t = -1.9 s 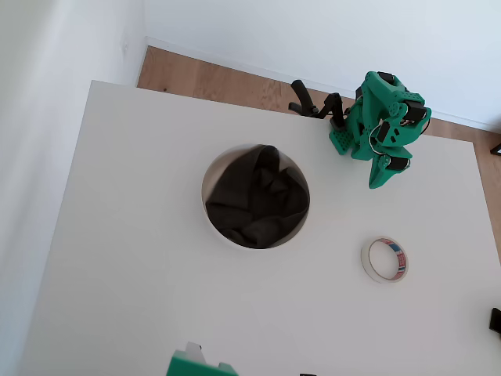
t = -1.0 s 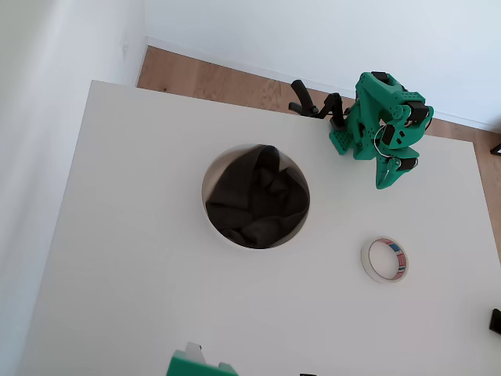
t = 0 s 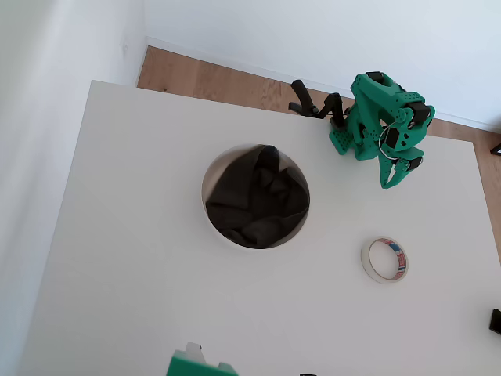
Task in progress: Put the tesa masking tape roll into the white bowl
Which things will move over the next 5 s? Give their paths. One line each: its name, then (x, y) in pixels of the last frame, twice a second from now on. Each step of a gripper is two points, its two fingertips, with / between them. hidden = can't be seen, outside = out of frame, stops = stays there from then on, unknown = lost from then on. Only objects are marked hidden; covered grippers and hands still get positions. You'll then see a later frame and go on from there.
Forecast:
masking tape roll: (384, 259) (384, 259) (384, 259) (384, 259) (384, 259) (384, 259) (384, 259) (384, 259) (395, 256) (407, 254) (385, 227)
gripper: (384, 189)/(384, 189) (380, 189)/(380, 189) (378, 196)/(378, 196) (376, 228)/(377, 234) (386, 242)/(392, 259) (389, 235)/(393, 251) (383, 235)/(385, 250) (387, 234)/(389, 247) (392, 233)/(393, 236) (396, 234)/(397, 236) (384, 213)/(385, 214)

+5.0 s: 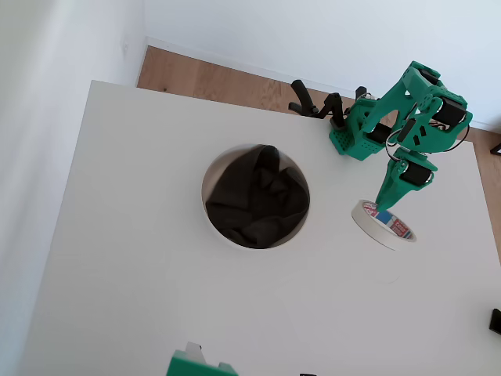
masking tape roll: (384, 225) (264, 205) (256, 207) (248, 209) (243, 210) stops
gripper: (378, 211)/(378, 212) (276, 196)/(274, 197) (266, 196)/(262, 197) (265, 198)/(265, 198) (290, 210)/(290, 210) (420, 196)/(420, 196) (382, 199)/(382, 199) (378, 197)/(378, 197) (375, 193)/(375, 193) (372, 191)/(372, 191) (371, 191)/(371, 191)

